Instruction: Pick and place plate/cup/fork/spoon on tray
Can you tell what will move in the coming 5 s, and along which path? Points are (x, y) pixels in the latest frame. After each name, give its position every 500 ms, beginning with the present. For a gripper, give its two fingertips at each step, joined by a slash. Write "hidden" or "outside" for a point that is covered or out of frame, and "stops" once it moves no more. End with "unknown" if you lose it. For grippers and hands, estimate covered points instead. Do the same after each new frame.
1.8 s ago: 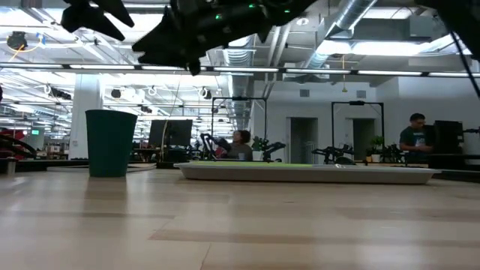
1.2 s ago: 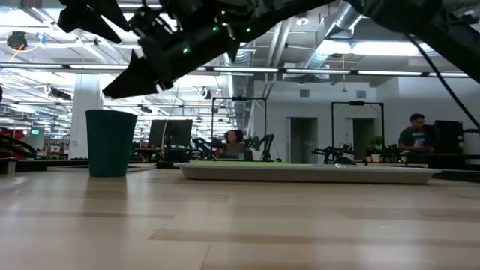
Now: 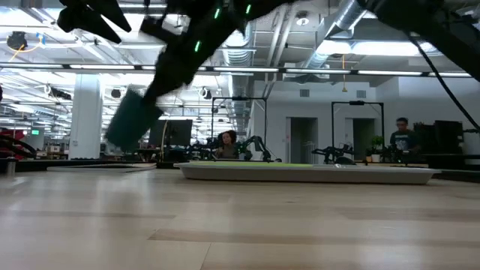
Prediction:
dark green cup: (133, 120) (210, 131) (228, 140) (229, 144) (230, 144) (229, 143) (228, 144) stops
robot's left gripper: (122, 42)/(130, 32) (121, 42)/(130, 33) (120, 44)/(128, 35) (120, 43)/(129, 35) (120, 43)/(129, 35) (120, 43)/(129, 35) (120, 43)/(129, 35) (120, 43)/(129, 35) (120, 43)/(129, 35) (122, 41)/(132, 32) (179, 66)/(189, 57)
robot's right gripper: (144, 105)/(144, 105) (223, 101)/(223, 101) (231, 122)/(231, 122) (232, 130)/(232, 130) (233, 130)/(233, 130) (231, 129)/(231, 129) (232, 130)/(232, 129) (231, 129)/(230, 128) (226, 127)/(227, 126) (231, 100)/(232, 100) (311, 72)/(317, 77)

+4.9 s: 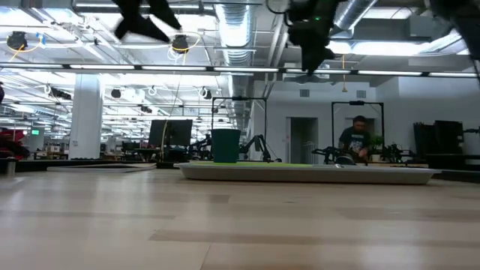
light gray tray: (306, 173) (306, 173) (306, 173) (306, 173) (309, 173) (313, 174) (317, 174) (309, 174) (303, 173) (294, 173) (287, 173)
lime green plate: (251, 164) (251, 164) (251, 164) (251, 164) (253, 164) (255, 164) (257, 164) (254, 164) (251, 164) (244, 164) (238, 164)
robot's left gripper: (171, 43)/(180, 32) (191, 119)/(200, 107) (200, 141)/(209, 132) (204, 154)/(209, 150) (202, 158)/(207, 155) (201, 158)/(205, 155) (202, 158)/(206, 155) (202, 155)/(206, 152) (205, 151)/(209, 148) (194, 157)/(198, 155) (178, 169)/(186, 165)
robot's right gripper: (302, 71)/(307, 76) (336, 116)/(345, 118) (353, 155)/(364, 157) (357, 162)/(365, 163) (356, 164)/(365, 165) (375, 146)/(382, 145) (419, 169)/(433, 165) (400, 169)/(417, 170) (396, 177)/(408, 178) (389, 180)/(397, 180) (389, 180)/(396, 180)

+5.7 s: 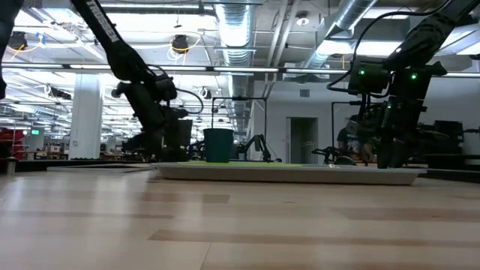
dark green cup: (218, 146) (215, 146) (214, 146) (214, 146) (214, 146) (213, 146) (208, 145) (200, 144) (192, 142) (188, 141) (182, 139)
light gray tray: (289, 173) (286, 173) (284, 173) (284, 173) (284, 173) (284, 173) (283, 175) (279, 177) (275, 180) (278, 184) (275, 186)
lime green plate: (239, 164) (236, 164) (235, 164) (234, 164) (234, 164) (233, 164) (228, 165) (218, 166) (209, 166) (203, 167) (200, 168)
metal cutlery: (332, 167) (330, 167) (329, 167) (329, 167) (329, 167) (329, 167) (329, 168) (334, 169) (339, 170) (350, 171) (355, 173)
robot's left gripper: (168, 161)/(179, 154) (180, 159)/(189, 151) (174, 165)/(184, 158) (178, 165)/(180, 164) (177, 168)/(178, 168) (177, 169)/(177, 169) (169, 166)/(169, 165) (159, 171)/(160, 171) (142, 167)/(143, 166) (137, 167)/(138, 167) (123, 167)/(124, 167)
robot's right gripper: (389, 179)/(396, 180) (384, 178)/(391, 179) (382, 178)/(390, 178) (381, 177)/(388, 178) (380, 177)/(386, 178) (379, 178)/(386, 179) (380, 178)/(387, 179) (388, 179)/(394, 180) (400, 181)/(407, 183) (431, 184)/(440, 187) (434, 184)/(443, 187)

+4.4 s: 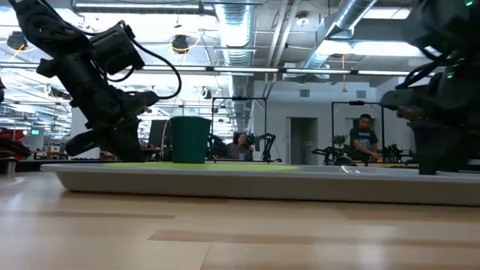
dark green cup: (190, 141) (183, 139) (179, 138) stops
light gray tray: (279, 183) (276, 186) (269, 187) (263, 187) stops
robot's left gripper: (139, 167)/(139, 167) (126, 167)/(126, 167) (117, 167)/(118, 167) (112, 171)/(124, 164) (110, 165)/(131, 151) (111, 146)/(130, 130) (138, 51)/(139, 28) outside (119, 30)/(101, 3) (118, 55)/(96, 34) (115, 54)/(89, 33)
robot's right gripper: (424, 184)/(433, 187) (435, 184)/(444, 188) (434, 184)/(443, 187) (423, 181)/(444, 189) (420, 179)/(449, 190) (433, 159)/(462, 167) (362, 64)/(371, 76) (344, 16)/(351, 27) (360, 41)/(361, 58) (362, 73)/(362, 87) (366, 106)/(368, 118)

